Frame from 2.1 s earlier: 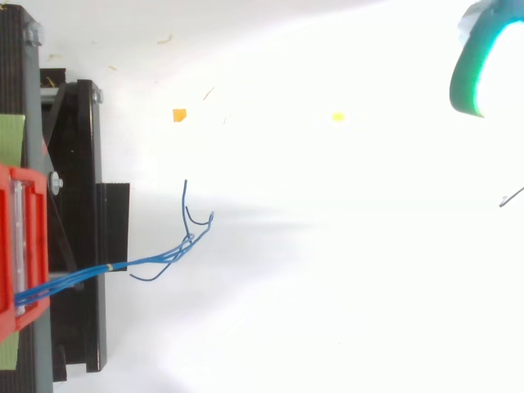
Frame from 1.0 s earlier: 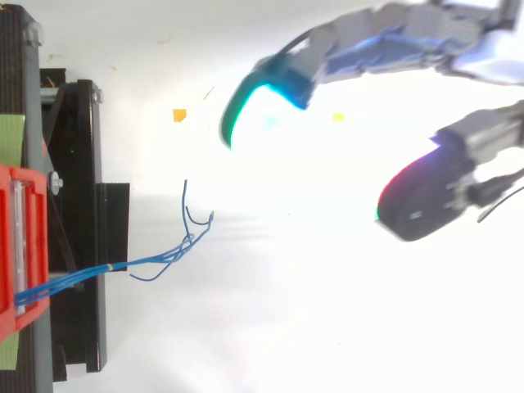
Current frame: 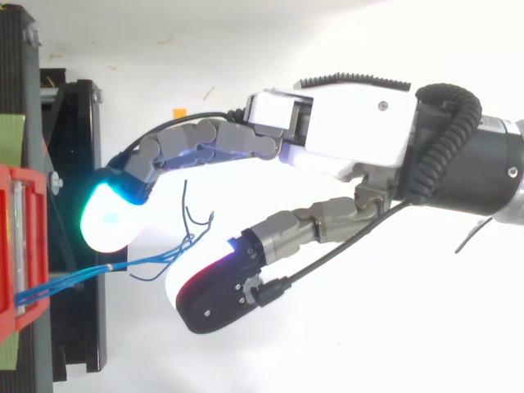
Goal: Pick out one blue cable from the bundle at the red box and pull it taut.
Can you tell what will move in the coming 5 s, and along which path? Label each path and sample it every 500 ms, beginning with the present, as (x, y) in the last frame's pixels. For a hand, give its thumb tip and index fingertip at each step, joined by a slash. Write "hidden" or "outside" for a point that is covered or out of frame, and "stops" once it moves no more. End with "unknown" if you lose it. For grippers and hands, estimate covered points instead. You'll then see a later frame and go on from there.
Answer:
blue cable with yellow mark: (131, 262) (131, 262) (132, 262) (132, 262) (135, 264) (147, 298) (147, 311) (149, 314) (149, 318) (145, 312) (149, 319)
blue cable: (128, 264) (128, 264) (128, 264) (129, 264) (132, 266) (144, 300) (145, 314) (147, 317) (147, 322) (143, 317) (147, 324)
blue cable: (125, 266) (125, 266) (126, 266) (127, 266) (129, 268) (142, 301) (142, 316) (144, 319) (144, 326) (141, 321) (144, 328)
robot hand: (175, 311)/(102, 247) (160, 323)/(98, 270) (154, 316)/(101, 275) (150, 304)/(105, 275) (147, 304)/(106, 278) (143, 346)/(106, 309) (141, 344)/(115, 327) (140, 336)/(108, 329) (158, 357)/(114, 335) (157, 347)/(121, 334) (170, 347)/(135, 343)

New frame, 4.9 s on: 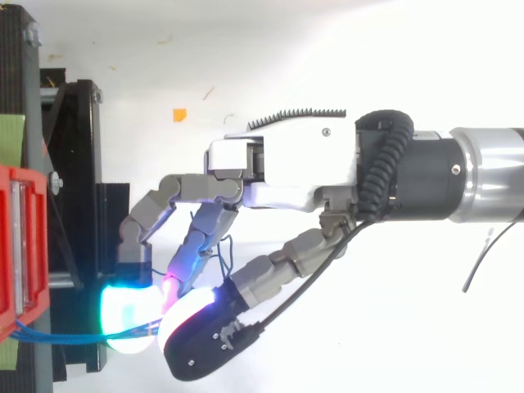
blue cable with yellow mark: (147, 325) (154, 303) (160, 282) (163, 270) (167, 265) (169, 262) (171, 255) (174, 249) stops
blue cable: (145, 330) (152, 308) (158, 288) (161, 275) (164, 271) (166, 267) (168, 259) (169, 252) stops
blue cable: (142, 334) (149, 311) (154, 290) (158, 278) (161, 274) (162, 276) (163, 279) stops
robot hand: (165, 356)/(130, 349) (183, 323)/(149, 325) (193, 297)/(160, 304) (197, 283)/(166, 291) (201, 281)/(171, 287) (208, 286)/(175, 285) (221, 291)/(180, 281) (232, 295)/(185, 278) (232, 294)/(186, 278) (228, 287)/(187, 276) (223, 279)/(187, 274)

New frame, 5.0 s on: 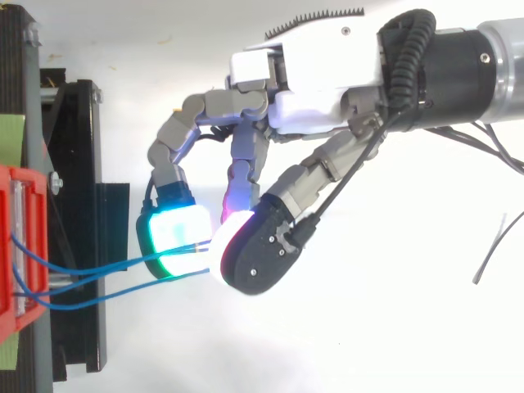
blue cable with yellow mark: (172, 250) (170, 249) (171, 249) (171, 249) (170, 250) (173, 249) (175, 250) (175, 257) (175, 264) stops
blue cable: (168, 253) (167, 252) (168, 252) (168, 252) (167, 253) (170, 254) (171, 255) (172, 261) (172, 267) stops
robot hand: (223, 278)/(187, 273) (201, 251)/(187, 272) (216, 255)/(187, 269) (215, 265)/(187, 269) (212, 268)/(187, 269) (222, 276)/(191, 270) (232, 282)/(195, 270) (237, 284)/(197, 271) (235, 281)/(197, 272) (212, 258)/(190, 271) (196, 207)/(194, 269)

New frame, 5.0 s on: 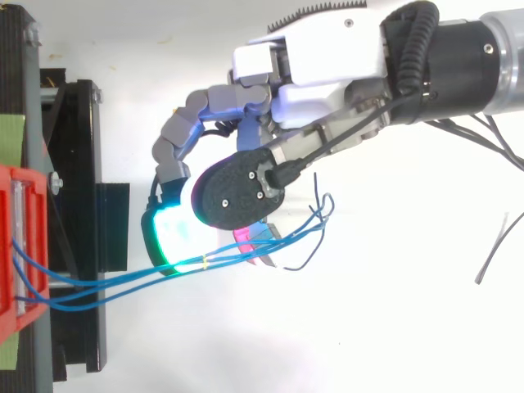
blue cable with yellow mark: (176, 264) (177, 262) (170, 270) (172, 269) (173, 269) (174, 272) (174, 277) (174, 274) (170, 262) (164, 241) (162, 233)
blue cable: (173, 266) (174, 266) (167, 275) (168, 273) (168, 276) (168, 279) stops
blue cable: (166, 278) (167, 277) (161, 282) (161, 282) (162, 285) stops
robot hand: (196, 207)/(194, 269) (247, 287)/(199, 267) (204, 246)/(185, 264) (192, 190)/(189, 263) (238, 264)/(190, 266) (240, 289)/(189, 266) (228, 279)/(184, 269) (210, 254)/(178, 269) (205, 241)/(180, 270) (204, 223)/(184, 270) (203, 224)/(186, 269)

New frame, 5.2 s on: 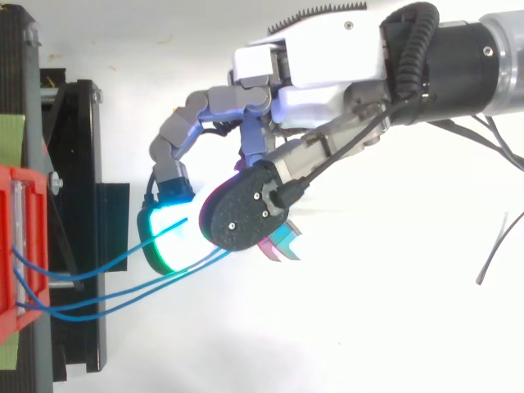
blue cable with yellow mark: (162, 233) (164, 231) (164, 230) (166, 232) (167, 234) (167, 235) (168, 232) (172, 216) (177, 200) (179, 189) (181, 184)
blue cable: (165, 280) (166, 278) (165, 274) (164, 267) (165, 265) (165, 266) (161, 270) (142, 288) (122, 306) (123, 299) (131, 287)
blue cable: (161, 287) (161, 285) (160, 285) (160, 283) (161, 282) (161, 282) (156, 286) (131, 303) (106, 319) (113, 311) (122, 300)
robot hand: (202, 230)/(186, 269) (207, 251)/(187, 269) (187, 202)/(190, 265) (195, 226)/(191, 263) (211, 239)/(191, 261) (211, 245)/(191, 262) (213, 245)/(194, 258) (224, 224)/(204, 238) (235, 203)/(214, 218) (240, 188)/(219, 205) (240, 187)/(221, 201)

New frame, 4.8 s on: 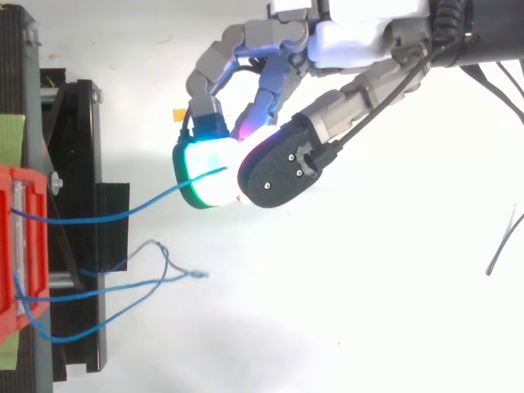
blue cable with yellow mark: (180, 186) (182, 184) (190, 194) (195, 204) (195, 215) (195, 218) (194, 217) (193, 205) (193, 196) (194, 201) (195, 206)
robot hand: (239, 188)/(220, 202) (246, 185)/(227, 198) (273, 182)/(255, 194) (292, 182)/(273, 198) (298, 188)/(278, 215) (293, 191)/(276, 220) (298, 192)/(272, 219) (296, 193)/(264, 217) (293, 193)/(260, 215) (294, 194)/(265, 214) (296, 195)/(270, 213)

